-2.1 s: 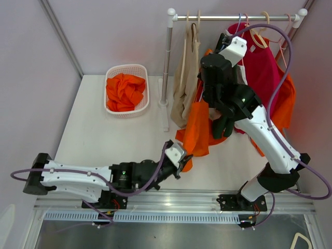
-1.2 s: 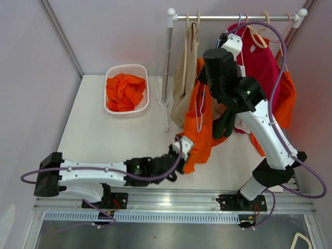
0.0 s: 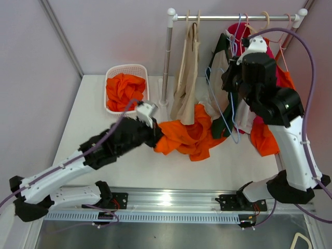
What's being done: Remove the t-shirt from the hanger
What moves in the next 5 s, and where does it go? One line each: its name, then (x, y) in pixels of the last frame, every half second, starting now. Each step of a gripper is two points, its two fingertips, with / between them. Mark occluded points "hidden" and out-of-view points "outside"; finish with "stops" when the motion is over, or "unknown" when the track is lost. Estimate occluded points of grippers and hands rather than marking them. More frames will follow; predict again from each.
orange t-shirt: (190, 135) (160, 102) (130, 68) (126, 59) (126, 78) (130, 89) stops
blue wire hanger: (225, 96) (221, 74) (218, 54) (213, 51) (210, 53) (210, 54) (206, 55) (202, 54) (200, 53) (203, 54) (208, 54)
robot's left gripper: (165, 130)/(165, 130) (137, 63)/(137, 63) (125, 12)/(125, 12) outside (111, 34)/(111, 34) (138, 83)/(138, 83) (123, 98)/(132, 91) (110, 67)/(126, 58) (117, 67)/(136, 61) (114, 71)/(133, 66) (113, 70)/(133, 66)
robot's right gripper: (224, 75)/(224, 75) (213, 52)/(213, 52) (217, 38)/(217, 38) (210, 34)/(210, 34) (204, 39)/(204, 39) (201, 42)/(201, 42) (195, 42)/(204, 42) (205, 38)/(222, 37) (259, 35)/(280, 39) (269, 44)/(273, 45) (274, 40)/(275, 41)

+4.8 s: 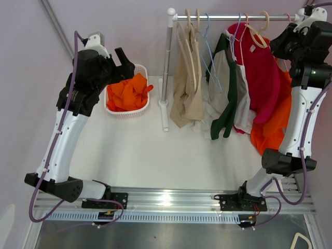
blue wire hanger: (210, 53) (206, 54) (204, 55) (205, 55) (205, 53) (198, 54) stops
orange t-shirt: (272, 100) (272, 100) (271, 100) (269, 99) (268, 97) (267, 95) (266, 96) stops
crimson shirt on hanger: (256, 75) (256, 75) (255, 75) (248, 77) (234, 79) (211, 83) (215, 82) stops
green and cream shirt: (220, 89) (220, 89) (220, 89) (220, 89) (215, 89) (194, 91) (200, 92) stops
white shirt on hanger: (241, 96) (241, 96) (241, 96) (240, 96) (235, 97) (220, 106) stops
robot's left gripper: (113, 71)/(133, 66) (113, 69)/(133, 64) (116, 68)/(136, 65) (119, 68)/(139, 65) (119, 68)/(139, 65) (117, 68)/(138, 65) (117, 68)/(138, 65) (119, 70)/(140, 68) (116, 70)/(137, 69) stops
robot's right gripper: (272, 42)/(273, 43) (269, 41)/(272, 41) (266, 37)/(270, 37) (256, 35)/(259, 35) (227, 42)/(230, 41) (200, 44)/(204, 43) (212, 43)/(216, 42) (235, 42)/(252, 42) (270, 42)/(289, 44) (270, 40)/(287, 43) (272, 39)/(280, 40)

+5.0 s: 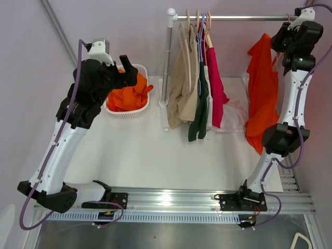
orange t-shirt: (264, 98) (263, 92) (263, 93) (258, 122) (251, 146) (237, 143) (238, 143) (236, 144) (233, 146) (232, 145) (223, 147)
pink wire hanger: (276, 48) (276, 43) (277, 46) (271, 74) (258, 94) (237, 93) (239, 93) (241, 93) (245, 96) (246, 98) (253, 83)
robot's left gripper: (115, 72)/(136, 70) (113, 73)/(135, 71) (109, 77)/(131, 76) (126, 99)/(145, 108) (167, 124)/(181, 141) (189, 131)/(202, 150) (210, 134)/(216, 144) (209, 155)/(209, 155) (209, 173)/(209, 173) (208, 131)/(208, 131) (192, 143)/(192, 143)
robot's right gripper: (273, 39)/(277, 39) (275, 36)/(275, 36) (283, 27)/(283, 27) (275, 72)/(276, 72) (258, 77)/(259, 77) (246, 76)/(246, 76) (248, 73)/(248, 73) (259, 69)/(259, 69) (258, 70)/(258, 70) (250, 80)/(250, 80) (251, 53)/(251, 53)

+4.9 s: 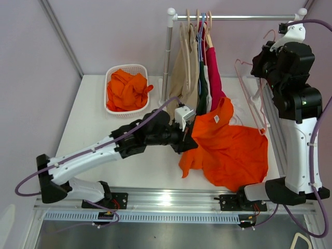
orange t-shirt: (229, 148) (183, 140) (110, 98) (118, 70) (101, 71) (110, 74) (114, 77) (120, 87) (124, 95) stops
pink wire hanger: (254, 87) (243, 60) (240, 47) (236, 48) (235, 49) (233, 54) stops
robot's left gripper: (197, 145)/(197, 145) (158, 100)/(158, 100) (131, 36)/(131, 36) outside outside (95, 4)/(95, 4) (112, 6)/(112, 6) (121, 39)/(121, 39) (124, 81)/(124, 81) (116, 102)/(128, 99) (101, 81)/(118, 75)
robot's right gripper: (255, 58)/(255, 58) (241, 37)/(241, 37) (237, 25)/(237, 25) (233, 29)/(233, 29) (232, 29)/(232, 29) (223, 36)/(234, 35) (222, 39)/(237, 39) (237, 35)/(256, 34) (248, 40)/(270, 38) (243, 49)/(264, 47) (240, 50)/(261, 48)

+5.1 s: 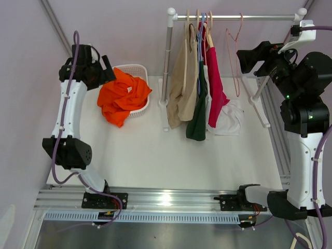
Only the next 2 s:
robot's left gripper: (99, 86)/(115, 79) (103, 108)/(116, 99) (90, 109)/(108, 106) (106, 128)/(122, 128) (107, 131)/(123, 132)
robot's right gripper: (239, 51)/(259, 49) (235, 58)/(254, 56) (222, 96)/(242, 97) (225, 123)/(244, 124) (225, 134)/(243, 134)

